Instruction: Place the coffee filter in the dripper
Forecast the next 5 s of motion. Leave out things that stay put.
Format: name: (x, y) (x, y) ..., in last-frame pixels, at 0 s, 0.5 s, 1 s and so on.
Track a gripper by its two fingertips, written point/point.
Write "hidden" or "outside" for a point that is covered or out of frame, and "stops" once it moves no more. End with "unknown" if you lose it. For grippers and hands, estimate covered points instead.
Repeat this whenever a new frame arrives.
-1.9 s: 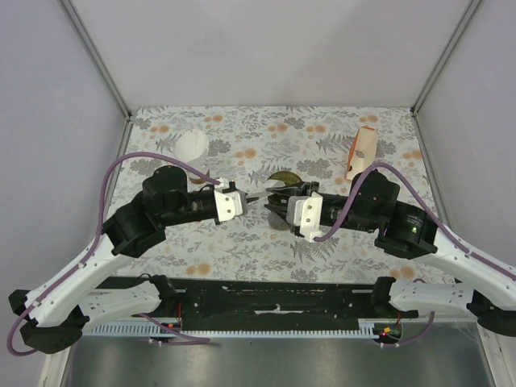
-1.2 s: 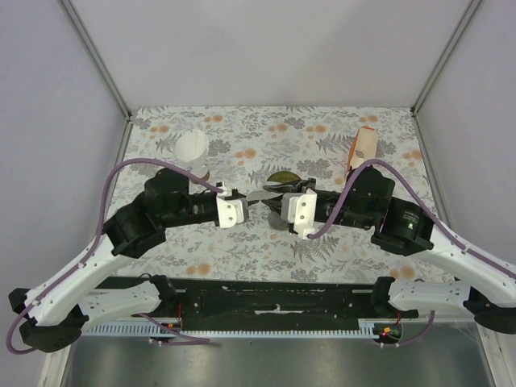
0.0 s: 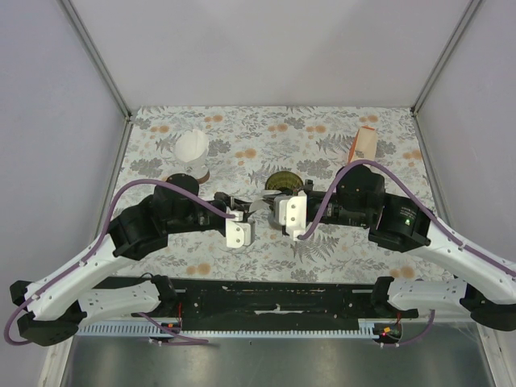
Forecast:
white paper coffee filter: (264, 202) (267, 206) (266, 205) (266, 205) (267, 208) (271, 212) (275, 216) (275, 219) (276, 219) (278, 216) (279, 214)
robot's left gripper: (260, 206)/(260, 206) (259, 207)/(259, 207) (259, 206)/(259, 206) (261, 208)/(261, 208) (258, 201)/(260, 220) (262, 178)/(268, 193) (270, 198)/(274, 209) (269, 203)/(272, 210) (270, 207)/(272, 214) (270, 208)/(272, 213) (268, 204)/(271, 211)
robot's right gripper: (263, 197)/(263, 197) (268, 204)/(268, 204) (268, 207)/(268, 203) (267, 202)/(267, 202) (274, 202)/(274, 202) (273, 211)/(273, 211) stops

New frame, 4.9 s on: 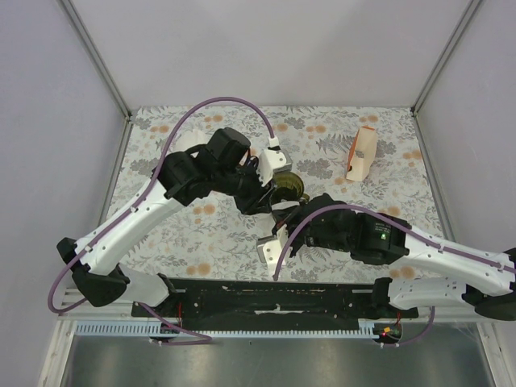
white paper coffee filter: (279, 214) (279, 214) (281, 208) (282, 199) (281, 189) (276, 164) (277, 150) (276, 141) (276, 136) (279, 137) (284, 141)
robot's left gripper: (269, 203)/(272, 211) (272, 210)/(272, 211) (272, 204)/(272, 204) (266, 188)/(266, 188) (265, 179)/(265, 179) (259, 160)/(259, 160) (260, 143)/(260, 143) (264, 146)/(264, 146) (263, 148)/(263, 149) (266, 141)/(269, 146) (265, 136)/(265, 136)
robot's right gripper: (272, 212)/(272, 212) (273, 212)/(273, 212) (273, 206)/(273, 206) (276, 202)/(276, 202) (273, 202)/(275, 186) (299, 169)/(324, 152) (287, 147)/(303, 147) (277, 141)/(286, 143) (274, 139)/(274, 139) (269, 141)/(269, 141) (283, 150)/(286, 150)

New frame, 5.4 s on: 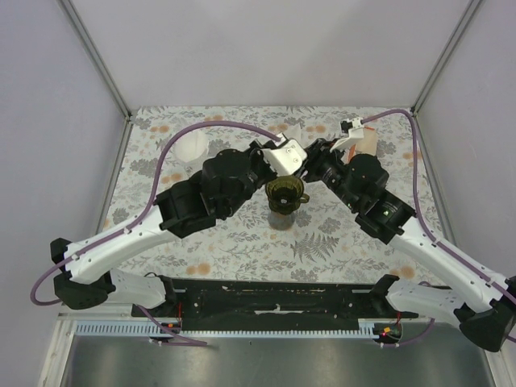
white paper coffee filter: (287, 143) (288, 142) (291, 148) (295, 159) (292, 169) (288, 179) (285, 188) stops
robot's left gripper: (272, 147)/(272, 147) (286, 159)/(286, 159) (282, 147)/(282, 147) (272, 138)/(272, 138) (275, 164)/(275, 164) (286, 166)/(286, 166) (280, 172)/(280, 172) (275, 176)/(279, 178) (253, 160)/(269, 165) (244, 176)/(262, 178) (255, 181)/(271, 181)
robot's right gripper: (283, 151)/(293, 151) (280, 142)/(283, 142) (287, 144)/(295, 146) (298, 160)/(300, 159) (303, 173)/(317, 166) (292, 174)/(292, 174) (287, 182)/(287, 182) (283, 189)/(283, 189) (280, 194)/(280, 194) (281, 201)/(281, 201) (283, 196)/(283, 196)

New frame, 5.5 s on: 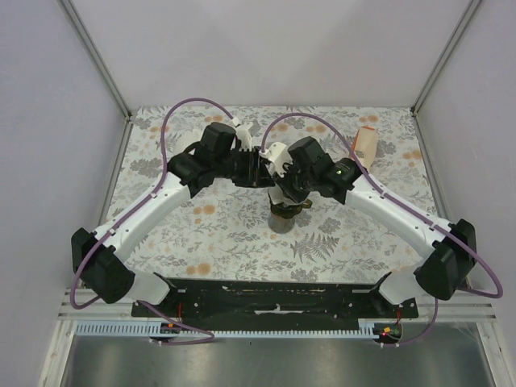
robot's left gripper: (266, 184)/(275, 185) (269, 187)/(277, 188) (269, 187)/(276, 188) (267, 187)/(275, 188) (269, 184)/(275, 185) (269, 179)/(273, 180) (266, 168)/(274, 171) (261, 175)/(273, 178) (257, 181)/(268, 183) (259, 181)/(267, 182) (264, 185)/(272, 188)
robot's right gripper: (284, 195)/(286, 191) (274, 193)/(278, 185) (269, 204)/(275, 177) (274, 209)/(276, 191) (275, 205)/(275, 204) (275, 218)/(276, 199) (275, 192)/(278, 183) (279, 191)/(279, 191) (279, 197)/(279, 197) (277, 197)/(277, 197) (281, 188)/(283, 185)

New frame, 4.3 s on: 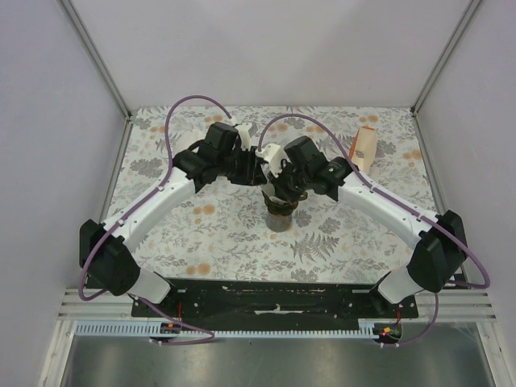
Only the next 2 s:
robot's left gripper: (258, 181)/(266, 182) (264, 185)/(271, 187) (263, 179)/(276, 183) (218, 141)/(240, 144) (119, 157)/(146, 149)
robot's right gripper: (277, 197)/(277, 197) (278, 192)/(279, 190) (284, 184)/(289, 178) (322, 148)/(349, 135) (374, 169)/(400, 178)

